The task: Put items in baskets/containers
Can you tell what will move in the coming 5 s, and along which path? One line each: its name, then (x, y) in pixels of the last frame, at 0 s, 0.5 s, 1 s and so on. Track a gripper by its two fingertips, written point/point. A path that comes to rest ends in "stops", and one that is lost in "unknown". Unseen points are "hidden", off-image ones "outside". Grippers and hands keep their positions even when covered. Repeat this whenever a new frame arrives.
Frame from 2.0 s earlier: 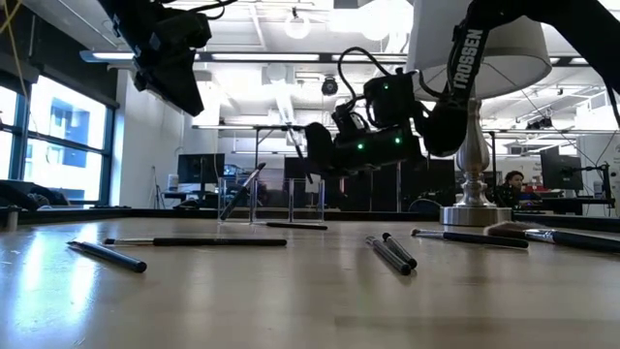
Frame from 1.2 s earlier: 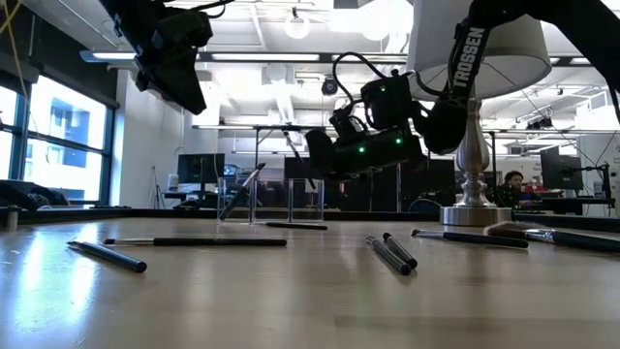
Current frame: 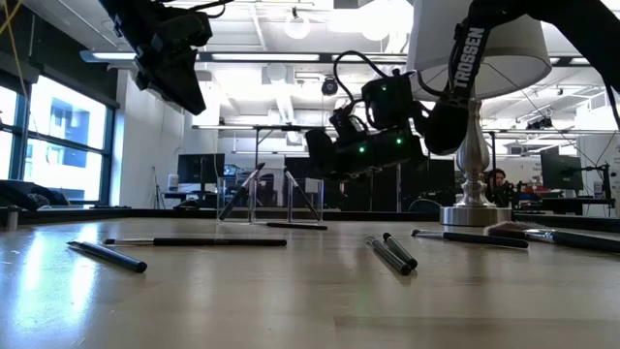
black makeup brush: (399, 250) (399, 250) (399, 250) (399, 250) (399, 250) (399, 250) (399, 250) (399, 250) (399, 250) (411, 249) (430, 247)
robot's left gripper: (201, 113)/(205, 109) (201, 113)/(204, 109) (200, 125)/(203, 120) (214, 134)/(219, 127) (252, 103)/(257, 95) (240, 107)/(240, 107) (190, 139)/(190, 139) (200, 156)/(200, 156) (160, 171)/(159, 171) (129, 188)/(129, 188) (131, 188)/(131, 188)
robot's right gripper: (298, 170)/(302, 172) (287, 134)/(289, 135) (272, 144)/(272, 145) (350, 163)/(350, 163) (446, 143)/(446, 143) (446, 146)/(446, 146) (412, 128)/(412, 128) (392, 158)/(392, 158) (392, 203)/(396, 203) (378, 211)/(391, 213) (391, 246)/(403, 246)

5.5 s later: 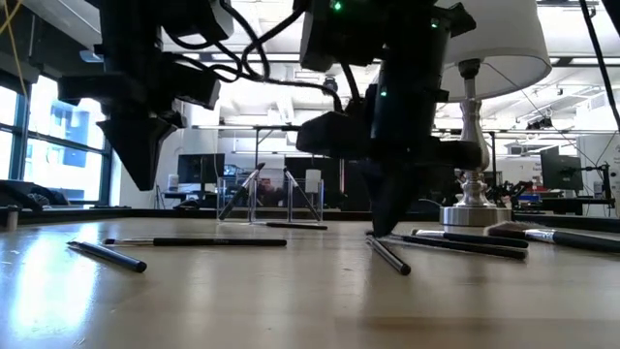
black makeup brush: (449, 245) (460, 227) (448, 216) (377, 227) (357, 231) (356, 231) (356, 231) (356, 231) (356, 231) (358, 231) (367, 196)
robot's left gripper: (148, 187)/(148, 187) (194, 177)/(194, 177) (238, 157)/(238, 157) (304, 104)/(305, 102) (300, 113)/(306, 100) (230, 96)/(231, 83) (189, 110)/(187, 97) (179, 121)/(177, 109) (179, 120)/(177, 108) (183, 114)/(182, 101) (195, 102)/(195, 88)
robot's right gripper: (381, 231)/(381, 231) (387, 199)/(387, 199) (387, 144)/(387, 144) (374, 102)/(374, 102) (377, 125)/(377, 125) (338, 160)/(338, 160) (304, 192)/(306, 193) (302, 207)/(310, 207) (309, 230)/(317, 228) (313, 231)/(313, 231) (318, 188)/(318, 188)

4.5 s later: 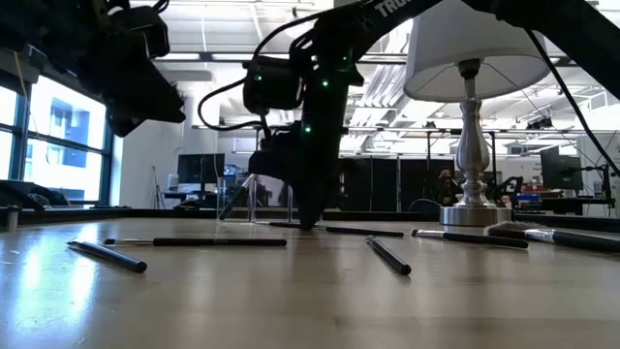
black makeup brush: (358, 231) (367, 196) (374, 157) (349, 74) (340, 44) (339, 43) (335, 47) (322, 74) (309, 65) (277, 108) (269, 122)
robot's left gripper: (183, 114)/(182, 101) (195, 102)/(195, 88) (202, 91)/(201, 76) (252, 42)/(250, 29) (324, 21)/(328, 7) (346, 19)/(350, 5) (346, 26)/(347, 24) (337, 60)/(338, 58) (321, 56)/(322, 54) (287, 99)/(288, 99) (279, 117)/(279, 116)
robot's right gripper: (313, 231)/(313, 231) (318, 188)/(318, 188) (327, 162)/(327, 162) (321, 6)/(321, 6) outside outside outside (339, 8)/(339, 8) (424, 92)/(424, 92) (425, 115)/(425, 115) (405, 131)/(405, 131)

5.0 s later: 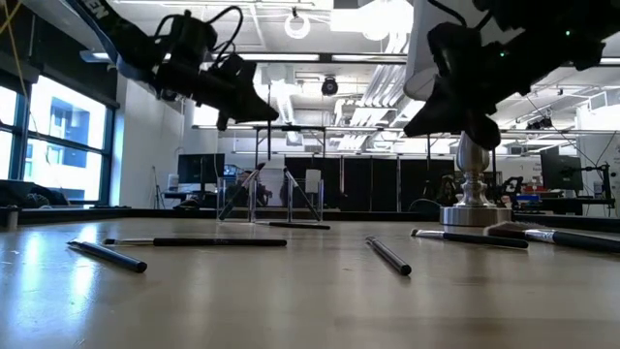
black makeup brush: (269, 122) (278, 158) (276, 191) stops
black makeup brush: (108, 256) (108, 256) (108, 256) (108, 256) (108, 256) (108, 256) (108, 256) (108, 256) (114, 254) (125, 250) (136, 246)
robot's left gripper: (279, 117)/(279, 116) (287, 147)/(288, 146) (285, 151)/(288, 148) (285, 110)/(289, 107) (306, 85)/(312, 82) (275, 85)/(285, 75) (161, 133)/(179, 123) (111, 146)/(92, 138) (83, 208)/(57, 207) (80, 241)/(51, 244) (49, 244)/(47, 245)

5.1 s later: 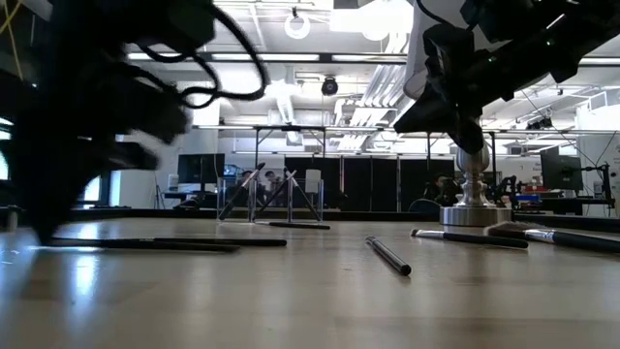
black makeup brush: (139, 245) (165, 198) (270, 179) (321, 153) (341, 135) (352, 124) (359, 132) (369, 152) (345, 135) (321, 118) (314, 141)
robot's left gripper: (26, 241)/(25, 241) (55, 192)/(55, 192) (217, 177)/(217, 177) (289, 146)/(289, 145) (303, 127)/(303, 127) (318, 103)/(318, 103) (324, 119)/(325, 118) (322, 135)/(331, 119) (259, 150)/(268, 140) (197, 131)/(198, 129) (177, 139)/(177, 139)
robot's right gripper: (395, 128)/(395, 128) (399, 126)/(399, 126) (442, 146)/(442, 146) (387, 154)/(381, 143) (345, 143)/(335, 121) (343, 138)/(338, 129) (349, 146)/(349, 145) (367, 176)/(367, 176) (361, 183)/(362, 183) (307, 121)/(307, 121) (282, 128)/(283, 128)

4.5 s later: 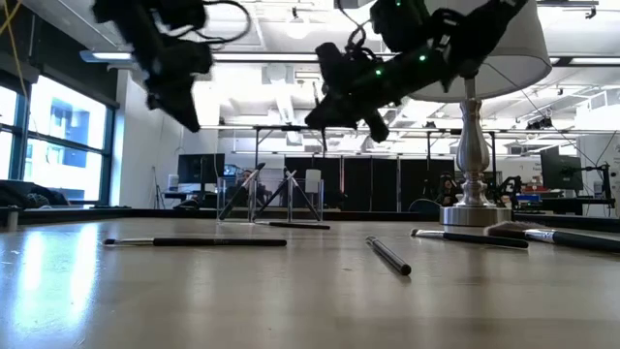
black makeup brush: (321, 118) (314, 141) (306, 164) (299, 187) stops
robot's left gripper: (197, 131)/(198, 129) (177, 139)/(177, 139) (177, 136)/(177, 136) (177, 136)/(177, 135) (178, 134)/(178, 134) (190, 119)/(190, 118) (224, 103)/(224, 103) (285, 88)/(286, 88) (293, 95)/(294, 95) (289, 113)/(289, 113) (279, 129)/(279, 129)
robot's right gripper: (307, 121)/(307, 121) (282, 128)/(283, 128) (296, 159)/(296, 159) (293, 166)/(296, 166) (294, 146)/(299, 148) (316, 132)/(320, 135) (377, 128)/(377, 128) (443, 107)/(443, 107) (452, 120)/(452, 120) (433, 129)/(433, 129) (437, 157)/(437, 157)

